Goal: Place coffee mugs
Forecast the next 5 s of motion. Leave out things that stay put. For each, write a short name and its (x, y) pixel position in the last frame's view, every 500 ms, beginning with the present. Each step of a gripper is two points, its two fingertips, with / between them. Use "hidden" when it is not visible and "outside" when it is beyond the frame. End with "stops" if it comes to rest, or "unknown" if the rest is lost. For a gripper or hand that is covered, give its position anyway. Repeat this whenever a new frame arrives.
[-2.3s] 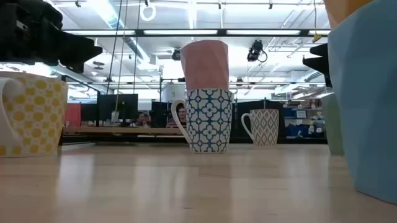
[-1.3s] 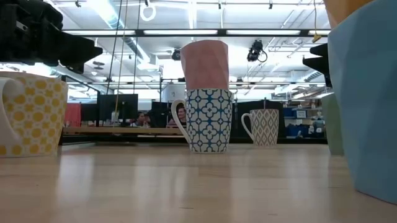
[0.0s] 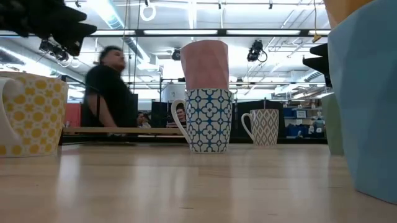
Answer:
yellow patterned mug: (30, 115) (30, 115) (30, 115) (30, 115) (28, 114) (52, 81) (84, 53) (140, 49) (172, 70) (179, 93) (184, 111)
robot's left gripper: (95, 30)/(85, 19) (35, 53)/(28, 37) outside/(1, 68) outside/(4, 94) (6, 104)/(8, 103) (22, 96)/(22, 95) (99, 54)/(99, 52) (140, 51)/(140, 50) (175, 70)/(176, 70) (180, 96)/(180, 97) (183, 101)/(183, 102)

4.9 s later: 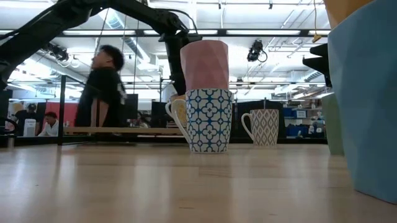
robot's left gripper: (183, 101)/(183, 101) (183, 103)/(183, 103) (183, 103)/(184, 103) (185, 103)/(185, 103) (187, 102)/(188, 103) (191, 100)/(192, 101) (193, 90)/(194, 91) (186, 67)/(188, 67) (172, 47)/(172, 41) (156, 59)/(158, 52) (175, 53)/(177, 47)
robot's right gripper: (309, 53)/(303, 63) (309, 53)/(303, 63) (309, 53)/(303, 63) (309, 53)/(303, 63) (309, 53)/(303, 63) (309, 53)/(303, 63) (309, 53)/(303, 63) (309, 53)/(303, 63) (308, 45)/(302, 56) (303, 42)/(300, 53) (303, 43)/(300, 53)

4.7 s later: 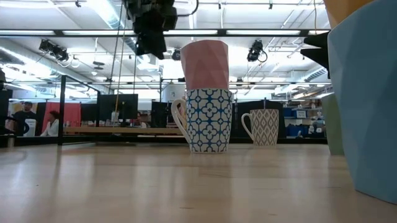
pink faceted mug: (205, 69) (205, 69) (205, 69) (205, 68) (204, 67) (207, 58) (203, 38) (188, 46) (183, 72) (187, 95) (189, 100)
robot's left gripper: (164, 58)/(166, 51) (178, 52)/(181, 45) (184, 58)/(189, 51) (186, 73)/(192, 67) (189, 72)/(194, 67) (192, 68)/(193, 67) (200, 34)/(201, 33) (186, 41)/(185, 41) (186, 66)/(185, 66) (192, 89)/(191, 89) (196, 94)/(195, 94)

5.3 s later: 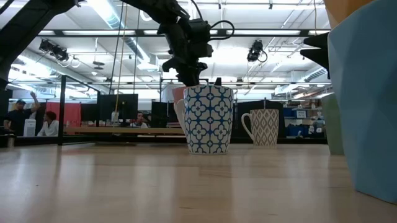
pink faceted mug: (189, 103) (189, 106) (191, 107) (194, 109) stops
robot's left gripper: (197, 94)/(196, 94) (196, 98)/(195, 99) (200, 98)/(198, 98) (201, 97)/(199, 98) (201, 95)/(200, 97) (191, 74)/(190, 74) (162, 61)/(162, 59) (149, 84)/(149, 83) (156, 78)/(156, 77) stops
robot's right gripper: (303, 43)/(300, 53) (303, 43)/(300, 53) (303, 43)/(300, 53) (303, 43)/(300, 53) (303, 43)/(300, 53) (302, 39)/(300, 51) (299, 29)/(299, 40) (272, 53)/(280, 58) (264, 84)/(273, 88) (264, 109)/(274, 112) (266, 116)/(275, 118)

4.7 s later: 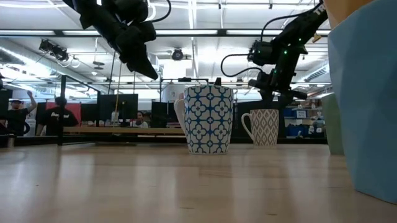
gray diamond patterned mug: (262, 127) (262, 127) (261, 125) (264, 93) (262, 62) (243, 42) (215, 33) (187, 44) (172, 60) (164, 63) (160, 65)
robot's left gripper: (156, 79)/(156, 78) (157, 78)/(157, 77) (157, 78)/(157, 77) (171, 63)/(171, 61) (190, 20)/(189, 18) outside outside outside (151, 21)/(150, 18) (132, 45)/(131, 45) (131, 46)/(130, 46)
robot's right gripper: (264, 115)/(274, 118) (270, 117)/(275, 118) (271, 116)/(272, 117) (272, 88)/(273, 88) (266, 57)/(267, 58) (248, 36)/(249, 37) (219, 16)/(220, 18) (194, 45)/(195, 47) (184, 57)/(186, 59) (175, 61)/(176, 63) (176, 63)/(177, 64)

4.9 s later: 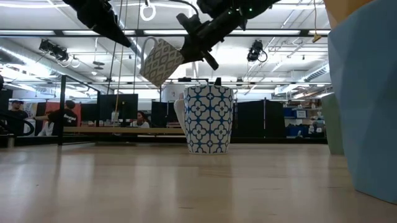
gray diamond patterned mug: (161, 61) (158, 81) (160, 87) (163, 90) (163, 90) (162, 90) (160, 92) (155, 95) (156, 99) (162, 106) (165, 110)
robot's left gripper: (131, 46)/(130, 46) (130, 51)/(130, 51) (146, 63)/(149, 63) (153, 74)/(156, 76) (153, 74)/(154, 75) (153, 74)/(154, 75) (149, 77)/(151, 78) (146, 80)/(149, 80) (147, 80)/(150, 80) (156, 95)/(160, 95) (156, 99)/(159, 99)
robot's right gripper: (175, 61)/(176, 63) (172, 79)/(173, 80) (174, 84)/(175, 85) (175, 85)/(176, 86) (175, 85)/(176, 86) (174, 84)/(176, 86) (172, 82)/(175, 85) (174, 66)/(179, 72) (192, 37)/(195, 44) (216, 27)/(218, 32) (229, 33)/(231, 39)

